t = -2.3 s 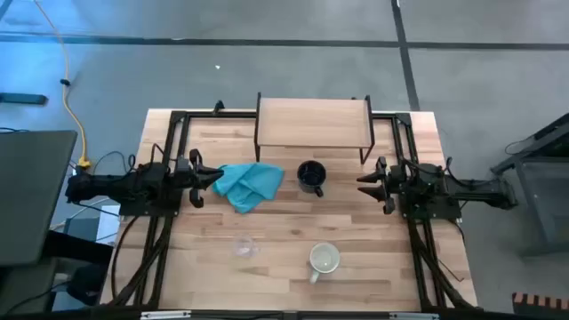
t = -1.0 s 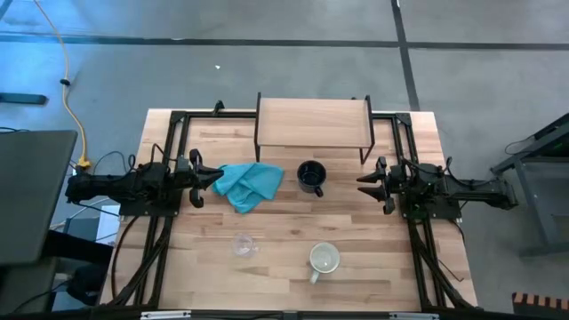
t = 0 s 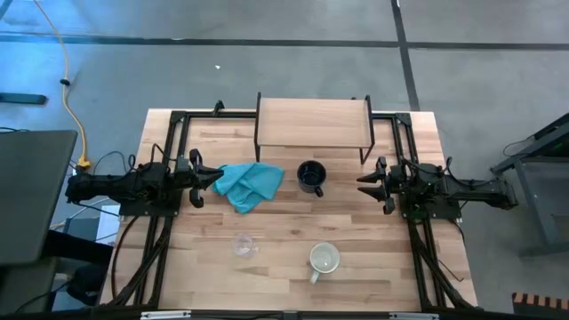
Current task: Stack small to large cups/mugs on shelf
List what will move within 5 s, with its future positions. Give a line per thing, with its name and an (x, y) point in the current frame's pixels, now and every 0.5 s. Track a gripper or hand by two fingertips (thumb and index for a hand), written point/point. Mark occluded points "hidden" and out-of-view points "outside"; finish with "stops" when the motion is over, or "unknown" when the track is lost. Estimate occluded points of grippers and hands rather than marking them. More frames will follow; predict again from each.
robot's left gripper: (224, 172)/(224, 173) (224, 172)/(224, 173) (224, 172)/(224, 173) (223, 174)/(223, 175) (224, 179)/(224, 180) (225, 180)/(225, 181) (223, 189)/(222, 190) (240, 216)/(239, 217) (242, 229)/(242, 231) (231, 235)/(231, 236) (228, 235)/(233, 238)
robot's right gripper: (357, 188)/(356, 181) (357, 188)/(356, 181) (357, 188)/(356, 181) (360, 182)/(358, 177) (363, 172)/(360, 169) (358, 190)/(356, 182) (356, 187)/(355, 180) stops

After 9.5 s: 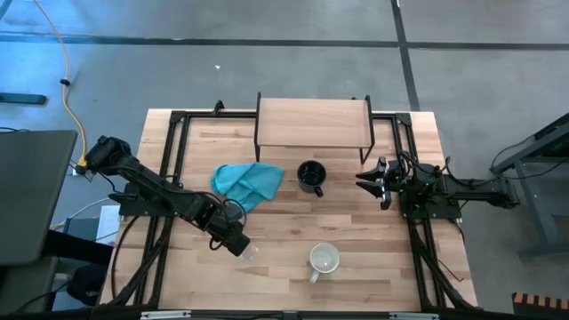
clear plastic cup: (247, 251) (254, 241) (261, 229) (263, 212) (263, 208) (262, 189) (262, 169) (261, 154) (261, 147) (262, 140) (267, 129)
robot's left gripper: (235, 242)/(235, 242) (238, 241)/(238, 241) (249, 215)/(249, 215) (249, 200)/(249, 200) (250, 196)/(250, 196) (249, 168)/(249, 168) (248, 151)/(248, 151) (246, 140)/(246, 140) (247, 135)/(247, 135) (249, 126)/(249, 126) (253, 114)/(253, 114)

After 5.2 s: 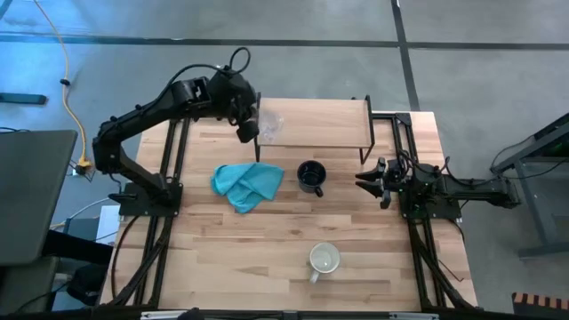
clear plastic cup: (269, 124) (277, 114) (275, 112) (275, 116) (276, 121) stops
human hand: outside outside (200, 318)/(206, 311) (204, 316)/(211, 308) (208, 315)/(215, 306) (208, 315)/(215, 306) (209, 315)/(216, 306) (209, 316)/(216, 307) (210, 313)/(217, 304) stops
robot's left gripper: (257, 109)/(257, 109) (266, 99)/(266, 99) (268, 98)/(268, 98) (270, 102)/(270, 102) (269, 106)/(269, 106) stops

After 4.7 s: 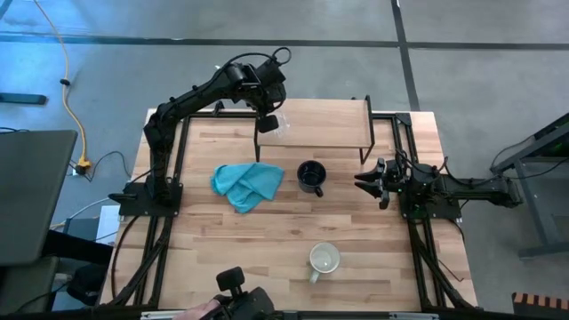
human hand: (212, 310)/(219, 301) (212, 310)/(218, 301) (212, 309)/(218, 300) (212, 308)/(219, 299) (212, 308)/(218, 298) (214, 305)/(219, 294) (217, 300)/(224, 289) (222, 294)/(229, 284) (227, 294)/(233, 284) (230, 295)/(236, 284) (231, 297)/(237, 284)
robot's left gripper: (271, 108)/(271, 108) (271, 107)/(271, 108) (271, 106)/(271, 107) (273, 106)/(273, 107) (272, 104)/(273, 108) (271, 103)/(273, 108) (276, 103)/(277, 108) (278, 104)/(279, 109) (283, 106)/(283, 107) (283, 105)/(282, 110) (286, 104)/(285, 114)

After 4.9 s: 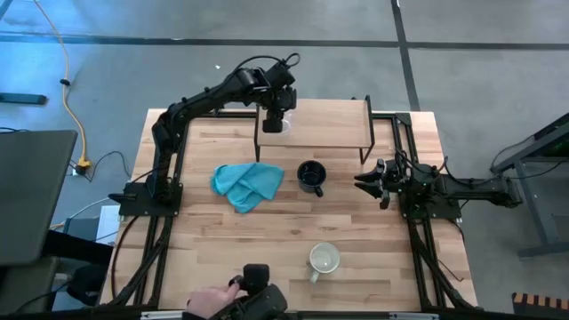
human hand: (231, 297)/(237, 284) (229, 297)/(236, 284) (227, 296)/(234, 284) (228, 296)/(234, 284) (230, 297)/(236, 285) (234, 298)/(241, 287) (238, 299)/(245, 289) (241, 302)/(249, 292) (241, 306)/(249, 295) (225, 309)/(233, 300) outside
robot's left gripper: (284, 104)/(284, 113) (291, 99)/(291, 109) (284, 89)/(288, 98) (285, 89)/(289, 98) (285, 94)/(289, 102) (287, 95)/(291, 104) (292, 100)/(294, 109) (296, 105)/(297, 114) (298, 108)/(299, 118) (292, 97)/(295, 106) (273, 104)/(278, 111)

